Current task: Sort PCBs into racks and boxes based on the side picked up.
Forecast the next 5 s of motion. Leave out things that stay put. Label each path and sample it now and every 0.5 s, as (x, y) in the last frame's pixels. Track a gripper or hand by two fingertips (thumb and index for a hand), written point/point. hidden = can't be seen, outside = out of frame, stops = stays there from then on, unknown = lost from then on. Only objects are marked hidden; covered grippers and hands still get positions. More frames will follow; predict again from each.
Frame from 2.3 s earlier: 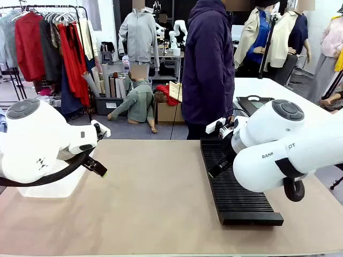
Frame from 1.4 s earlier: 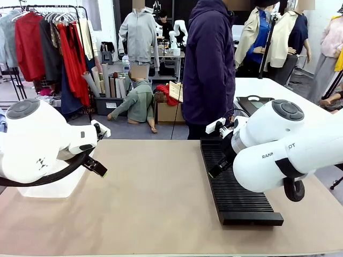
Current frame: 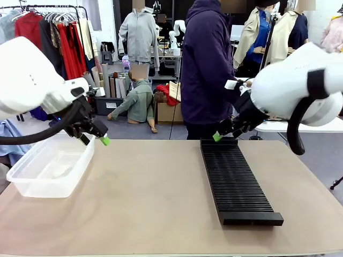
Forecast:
black tray: hidden hidden (232, 102) (200, 107) (167, 111) (152, 116) (148, 119) (149, 122) (154, 124) stops
green circuit board: hidden hidden (221, 106) (184, 110) (150, 114) (135, 118) (135, 111) (142, 109) (150, 113) (154, 120) (155, 120)
green circuit board: hidden hidden (236, 101) (210, 106) (179, 111) (166, 116) (162, 119) (164, 122) (169, 124) stops
hand on the left: outside outside (208, 105)/(207, 110) (166, 105)/(165, 110) (149, 105)/(134, 110) (145, 114)/(123, 117) (135, 110)/(127, 109) (142, 104)/(143, 104) (150, 108)/(154, 106) (154, 114)/(158, 111) (154, 114)/(158, 111)
hand on the right: outside outside (248, 92)/(245, 96) (229, 97)/(228, 104) (199, 104)/(198, 112) (186, 108)/(185, 116) (184, 112)/(183, 120) (187, 115)/(186, 123) (192, 116)/(191, 125) stops
robot's left gripper: (109, 145)/(90, 144) (97, 122)/(83, 129) (67, 105)/(61, 117) (54, 107)/(51, 121) stops
robot's right gripper: (233, 136)/(216, 138) (242, 132)/(229, 123) (267, 127)/(260, 111) (278, 124)/(280, 106) (289, 125)/(291, 106) stops

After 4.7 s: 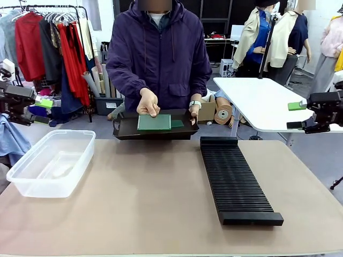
green circuit board: (154, 122) (155, 119) (155, 120) (156, 122) (161, 124) (162, 125) (163, 127) (163, 127) (164, 127) stops
hand on the left: (154, 116)/(158, 112) (154, 113)/(158, 110) (155, 114)/(159, 110) (156, 116)/(160, 111) (161, 117)/(165, 114) (162, 118)/(166, 114) (163, 120)/(167, 116) stops
hand on the right: (194, 115)/(192, 124) (193, 116)/(192, 125) (194, 117)/(193, 126) (196, 118)/(194, 127) (198, 122)/(196, 131) stops
robot's right gripper: (287, 126)/(289, 107) (287, 126)/(289, 107) (286, 126)/(288, 108) (266, 128)/(266, 110) (243, 140)/(241, 124) (225, 144)/(224, 129) (210, 138)/(211, 123) (194, 133)/(197, 117) (184, 133)/(187, 116) (181, 131)/(184, 115) (181, 131)/(184, 116)

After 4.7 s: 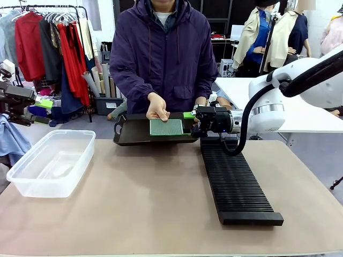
hand on the left: (165, 120)/(168, 116) (165, 119)/(168, 115) (165, 119)/(168, 115) (166, 119)/(169, 115) (165, 118)/(168, 114) (163, 117)/(167, 112) (162, 119)/(166, 114) (163, 119)/(166, 114) (153, 117)/(155, 118) (125, 122)/(126, 128) (111, 125)/(113, 131)
hand on the right: (197, 121)/(195, 130) (197, 121)/(195, 130) (197, 120)/(195, 129) (197, 120)/(195, 129) (198, 119)/(195, 128) (198, 119)/(196, 128) (199, 119)/(197, 128) (199, 119)/(197, 128) (198, 119)/(196, 128) (195, 119)/(193, 128) (191, 116)/(189, 125)
robot's right gripper: (181, 131)/(184, 116) (181, 132)/(184, 116) (177, 133)/(180, 117) (175, 128)/(178, 113) (173, 126)/(174, 118) (172, 123)/(172, 122) (170, 125)/(170, 125) stops

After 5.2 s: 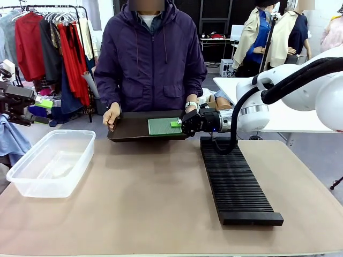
green circuit board: (165, 126) (165, 126) (165, 126) (172, 125) (187, 120) (204, 118) (215, 123) (225, 129) (231, 137) (231, 144) (231, 148)
hand on the left: (110, 124)/(112, 131) (108, 123)/(110, 130) (109, 122)/(110, 129) (112, 120)/(113, 128) (113, 118)/(114, 126) (112, 118)/(113, 125) stops
robot's right gripper: (171, 126)/(171, 125) (171, 126)/(171, 125) (171, 126)/(171, 125) (176, 126)/(176, 126) (194, 119)/(194, 118) (215, 114)/(215, 113) (232, 112)/(232, 112) (237, 127)/(237, 127) (236, 137)/(237, 137) (236, 144)/(236, 144) (237, 149)/(237, 149)

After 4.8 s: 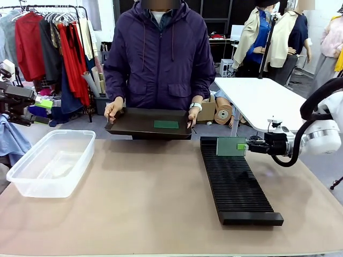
green circuit board: (231, 147) (231, 149) (231, 152) (231, 153) stops
hand on the right: (191, 118)/(188, 127) (191, 118)/(189, 127) (192, 118)/(189, 127) (192, 118)/(189, 127) (192, 118)/(190, 127) (187, 118)/(186, 126) (178, 118)/(179, 124) (168, 118)/(172, 123) (156, 120)/(167, 127) (158, 122)/(173, 127) (163, 121)/(178, 124)
robot's right gripper: (237, 147)/(237, 147) (237, 151)/(237, 151) (237, 152)/(237, 152) (236, 153)/(236, 153) (236, 153)/(236, 153) (236, 153)/(236, 153) (235, 154)/(235, 154) (234, 154)/(234, 154) (233, 155)/(233, 155) (234, 155)/(235, 155) (234, 151)/(237, 154)

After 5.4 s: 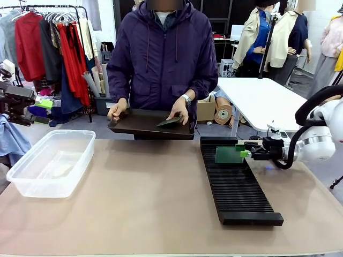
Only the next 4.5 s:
green circuit board: (169, 122) (169, 121) (169, 120) (168, 122) (167, 124) (167, 125) (165, 119) (162, 112) (161, 109) (160, 112)
hand on the left: (115, 115)/(116, 123) (116, 115)/(118, 122) (116, 115)/(118, 122) (115, 117)/(116, 124) (113, 120)/(115, 127) stops
hand on the right: (167, 119)/(181, 120) (168, 116)/(177, 119) (170, 116)/(171, 114) (168, 116)/(166, 112) (165, 117)/(165, 113) (165, 117)/(165, 113) (163, 112)/(161, 109) (160, 105)/(158, 103) (159, 102)/(155, 100) (158, 105)/(152, 102)
robot's right gripper: (235, 147)/(240, 153) (235, 147)/(241, 154) (235, 147)/(241, 154) (235, 147)/(241, 154) (235, 147)/(241, 153) (234, 132)/(240, 139) (234, 126)/(241, 127) (236, 128)/(244, 120) (243, 128)/(250, 113) (245, 126)/(254, 109)

